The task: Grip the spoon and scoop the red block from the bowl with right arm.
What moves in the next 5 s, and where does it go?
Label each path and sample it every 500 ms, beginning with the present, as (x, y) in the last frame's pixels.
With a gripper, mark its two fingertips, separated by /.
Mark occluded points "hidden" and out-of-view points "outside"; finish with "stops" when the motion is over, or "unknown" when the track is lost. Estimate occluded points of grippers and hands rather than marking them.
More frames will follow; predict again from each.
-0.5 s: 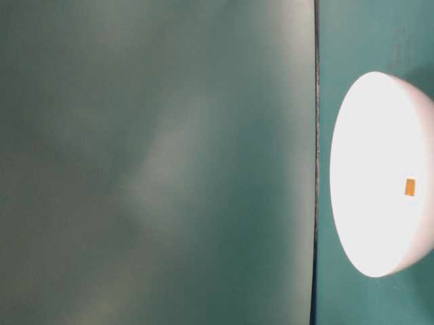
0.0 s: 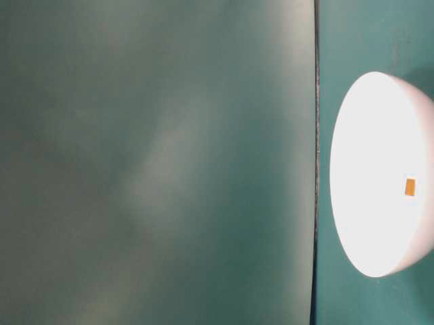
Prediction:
pink plastic spoon: hidden hidden hidden hidden hidden hidden hidden (366, 21) (257, 59) (214, 112) (315, 119)
robot's right gripper: outside outside outside outside outside outside outside outside outside (155, 37)/(184, 44) (244, 85)/(262, 81)

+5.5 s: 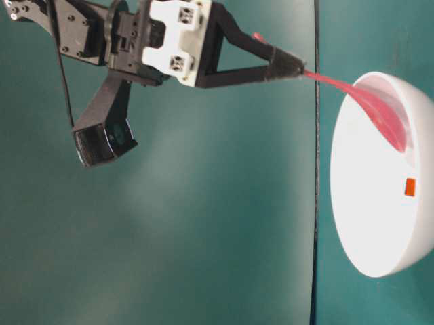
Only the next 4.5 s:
pink plastic spoon: (359, 97) (383, 123) (384, 156) (385, 152) (387, 148) (352, 124) (260, 133) (161, 153) stops
small red block: (410, 188) (412, 192) (404, 221) (405, 216) (406, 211) (361, 179) (261, 187) (159, 195) stops
robot's right gripper: (299, 79)/(296, 78) (332, 102)/(324, 99) (333, 131)/(324, 126) (324, 149)/(316, 141) (345, 123)/(334, 119) (327, 63)/(318, 68) (212, 80)/(219, 84) (110, 84)/(131, 90) (112, 84)/(132, 90) unknown

